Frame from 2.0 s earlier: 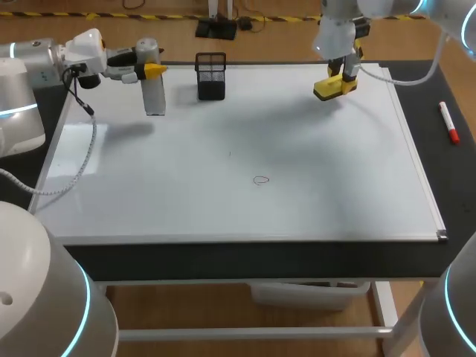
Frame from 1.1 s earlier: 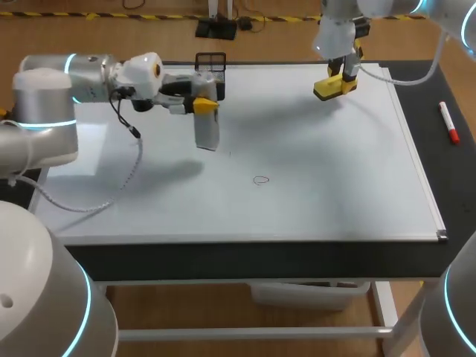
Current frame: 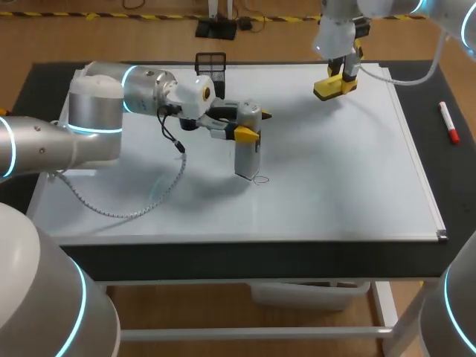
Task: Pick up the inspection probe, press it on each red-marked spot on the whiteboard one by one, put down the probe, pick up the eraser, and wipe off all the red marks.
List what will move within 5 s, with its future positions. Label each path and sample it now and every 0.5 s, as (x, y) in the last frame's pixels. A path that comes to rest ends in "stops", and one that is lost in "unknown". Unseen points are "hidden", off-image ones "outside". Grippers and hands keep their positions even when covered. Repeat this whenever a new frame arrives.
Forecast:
gray inspection probe: (248, 140) (256, 144) (262, 148) (263, 147) (262, 146) (260, 144) (244, 123) (207, 97) (175, 86) (164, 82) (163, 82)
yellow whiteboard eraser: (335, 87) (335, 87) (335, 87) (335, 87) (335, 87) (335, 87) (335, 87) (335, 87) (335, 87) (335, 87) (319, 96)
robot's left gripper: (261, 123) (269, 130) (276, 133) (276, 134) (276, 135) (274, 130) (257, 108) (217, 80) (182, 66) (170, 62) (169, 61)

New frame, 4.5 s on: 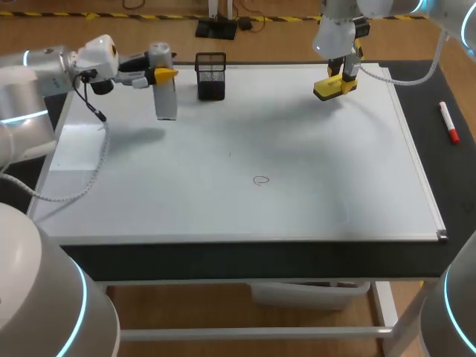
yellow whiteboard eraser: (335, 87) (319, 96) (303, 104) (288, 114) (278, 126) (277, 131) (272, 140) (262, 156) (251, 172) (248, 175) (253, 177)
robot's right gripper: (340, 84) (340, 84) (320, 91) (293, 110) (280, 124) (281, 125) (274, 136) (261, 155) (255, 166) (252, 170) (254, 172)

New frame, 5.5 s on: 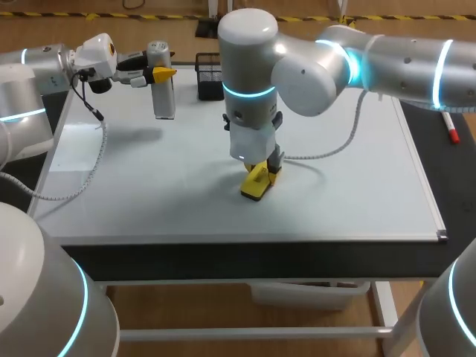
yellow whiteboard eraser: (260, 181) (267, 180) (267, 170) (262, 156) (253, 171) (252, 182) (258, 184) (267, 185) (275, 183) (282, 168) (285, 161)
robot's right gripper: (264, 176) (272, 177) (272, 163) (268, 146) (254, 167) (256, 176) (258, 180) (270, 181) (280, 180) (288, 155) (290, 155)

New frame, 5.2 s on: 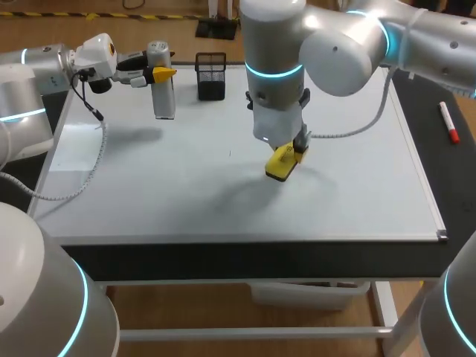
yellow whiteboard eraser: (285, 161) (285, 135) (286, 108) (284, 93) (280, 87) (275, 81) (268, 81) (263, 81) (260, 83) (260, 87) (261, 88)
robot's right gripper: (290, 155) (288, 128) (290, 101) (290, 83) (286, 81) (277, 77) (269, 78) (265, 78) (261, 80) (262, 83) (262, 85)

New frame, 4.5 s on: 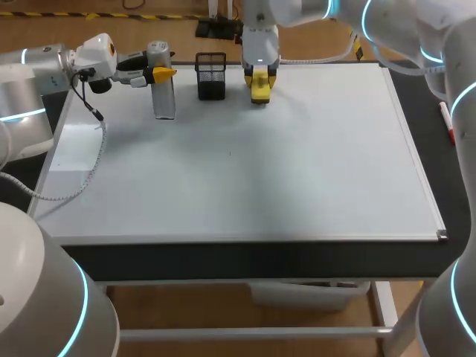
robot's right gripper: (262, 83) (262, 85) (264, 87) (264, 88) (270, 83) (284, 72) (296, 57) (312, 44) (335, 37) (343, 34) (343, 34)

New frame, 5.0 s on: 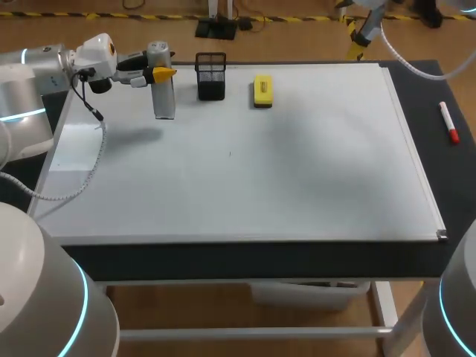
gray inspection probe: (162, 81) (165, 71) (168, 60) (173, 47) (184, 26) (197, 23) (203, 28) (208, 32) (209, 39) (209, 47) (210, 52)
robot's left gripper: (169, 61) (169, 61) (171, 52) (179, 27) (190, 3) (205, 4) (213, 7) (215, 13) (216, 20) (217, 27) (216, 32)

